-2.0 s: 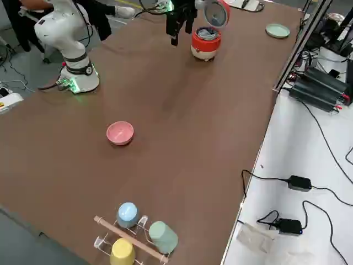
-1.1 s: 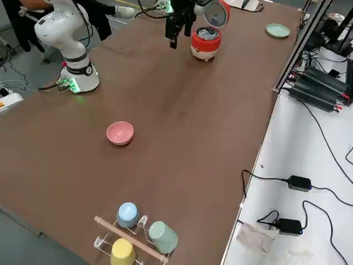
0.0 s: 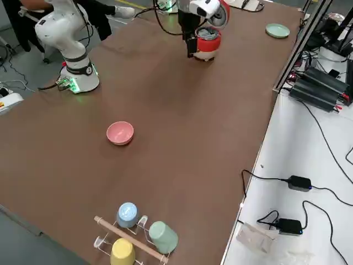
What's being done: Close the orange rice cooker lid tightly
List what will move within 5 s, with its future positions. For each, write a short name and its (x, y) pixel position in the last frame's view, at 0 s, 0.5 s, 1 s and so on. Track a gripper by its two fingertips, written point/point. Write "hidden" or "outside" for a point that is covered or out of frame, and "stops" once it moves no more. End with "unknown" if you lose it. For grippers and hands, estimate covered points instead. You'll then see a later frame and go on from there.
orange rice cooker lid: (217, 13) (214, 18) (211, 22) (209, 26) (208, 28) stops
robot's left gripper: outside (224, 3)/(224, 3) (219, 10)/(219, 10) (211, 26)/(211, 26) (210, 29)/(210, 29) (224, 12)/(223, 9) outside outside outside outside outside
robot's right gripper: (191, 57)/(186, 41) (200, 68)/(189, 56) (206, 71)/(195, 63) (208, 65)/(198, 59) (203, 59)/(194, 54) (198, 58)/(188, 54) (198, 52)/(189, 47) stops

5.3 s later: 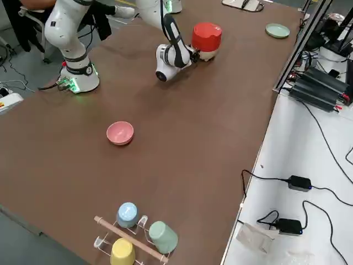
robot's right gripper: (199, 51)/(191, 46) (199, 51)/(191, 46) (198, 50)/(192, 46) (198, 50)/(194, 47) (198, 49)/(194, 47) (198, 50)/(194, 47) (202, 51)/(190, 45) (205, 55)/(193, 48) (216, 62)/(202, 57) (228, 65)/(212, 61) (235, 78)/(219, 70)

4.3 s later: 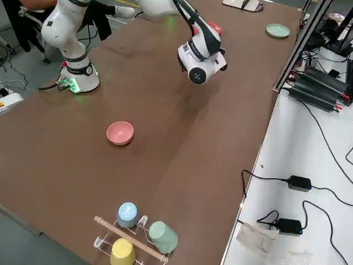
robot's right gripper: (223, 63)/(207, 60) (234, 73)/(217, 68) (234, 79)/(223, 67) (227, 75)/(224, 61) (228, 71)/(225, 58) (225, 67)/(224, 53) (221, 66)/(221, 53) (213, 63)/(215, 50) (205, 44)/(208, 31) (201, 36)/(204, 23) (190, 33)/(195, 19)

